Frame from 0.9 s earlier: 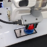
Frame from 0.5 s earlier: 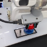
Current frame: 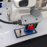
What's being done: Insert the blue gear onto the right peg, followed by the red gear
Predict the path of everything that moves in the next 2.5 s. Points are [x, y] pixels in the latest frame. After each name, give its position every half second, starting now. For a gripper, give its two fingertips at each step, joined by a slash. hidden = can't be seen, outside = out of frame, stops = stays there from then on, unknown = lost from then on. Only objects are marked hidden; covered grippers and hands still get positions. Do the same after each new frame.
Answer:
gripper: [24, 31]/[32, 30] [24, 31]/[32, 30] [24, 31]/[31, 30] [23, 31]/[31, 30] [23, 31]/[31, 30] [23, 29]/[31, 29]

